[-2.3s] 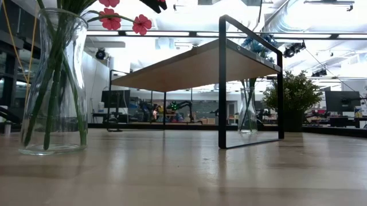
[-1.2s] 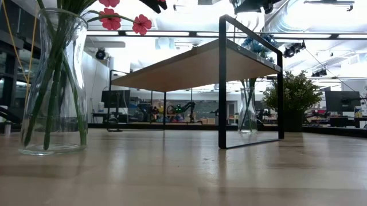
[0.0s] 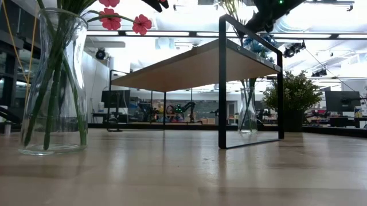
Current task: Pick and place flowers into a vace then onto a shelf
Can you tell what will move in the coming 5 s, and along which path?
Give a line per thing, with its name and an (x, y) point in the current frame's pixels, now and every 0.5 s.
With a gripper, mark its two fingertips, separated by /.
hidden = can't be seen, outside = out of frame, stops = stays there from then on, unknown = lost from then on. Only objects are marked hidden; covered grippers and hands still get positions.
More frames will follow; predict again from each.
purple flower bunch: (235, 17) (225, 29) (222, 45) (224, 48) (226, 55) (228, 62) (229, 68) (230, 68) (230, 68) (231, 69) (234, 69)
robot's left gripper: (163, 15)/(170, 11) (163, 15)/(170, 11) (163, 15)/(170, 11) (163, 15)/(170, 11) (163, 15)/(170, 11) (163, 15)/(170, 11) (163, 15)/(170, 11) (163, 15)/(170, 11) (163, 15)/(170, 11) (161, 16)/(168, 12) (148, 9)/(154, 2)
robot's right gripper: (239, 33)/(239, 33) (232, 43)/(232, 43) (231, 56)/(231, 56) (233, 58)/(233, 58) (236, 61)/(236, 61) (238, 63)/(239, 64) (239, 63)/(240, 64) (244, 50)/(245, 52) (250, 27)/(251, 30) outside outside

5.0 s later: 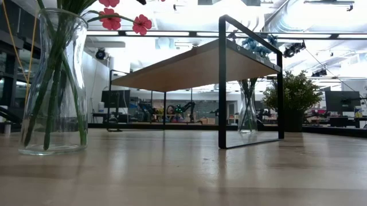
robot's left gripper: (148, 9)/(154, 2) outside outside outside outside outside outside outside outside outside outside

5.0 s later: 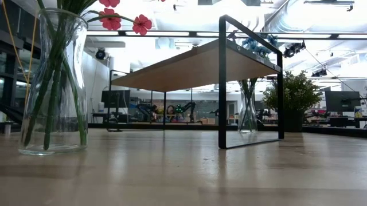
glass vase with red flowers: (58, 79) (58, 79) (58, 79) (58, 79) (67, 80) (73, 80) (73, 80) (73, 80) (77, 80) (77, 77) (92, 60)
robot's left gripper: outside outside/(12, 27) outside/(30, 49) (16, 83)/(49, 61) (49, 73)/(79, 57) (59, 77)/(89, 63) (73, 74)/(103, 67) (79, 77)/(110, 74) (86, 77)/(102, 75) (85, 82)/(103, 79) (92, 58)/(110, 52)

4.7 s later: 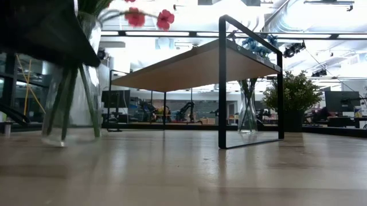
glass vase with red flowers: (76, 74) (103, 50) (130, 25) (157, 0) (147, 0) (135, 0) (137, 0) (153, 2) (166, 7) (175, 5) (176, 9)
robot's left gripper: (85, 72)/(103, 69) (96, 49)/(115, 41) outside outside outside outside outside outside (168, 9)/(175, 5) (176, 3)/outside (179, 3)/outside

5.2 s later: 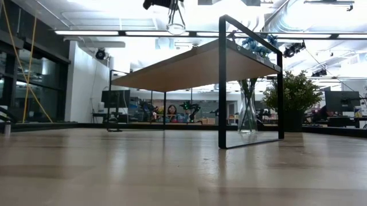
glass vase with red flowers: (175, 11) (163, 23) (158, 38) (155, 41) (152, 44) (149, 47) stops
robot's left gripper: (179, 11)/(184, 3) (164, 22)/(169, 14) (161, 38)/(167, 33) (158, 40)/(164, 36) (153, 49)/(159, 46) (152, 54)/(159, 50) (150, 55)/(160, 51) (149, 55)/(160, 51) (146, 58)/(158, 53) (147, 57)/(159, 52) (148, 55)/(159, 50)

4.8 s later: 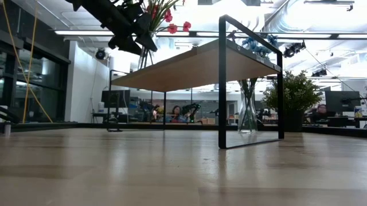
robot's left gripper: (148, 56)/(160, 51) (148, 53)/(159, 47) (144, 47)/(154, 40) (141, 38)/(146, 24) (125, 3)/outside outside outside outside outside stops
robot's right gripper: outside outside outside outside outside outside outside (338, 10)/(336, 18) (344, 18)/(341, 29) (328, 27)/(331, 37) (314, 70)/(318, 76)

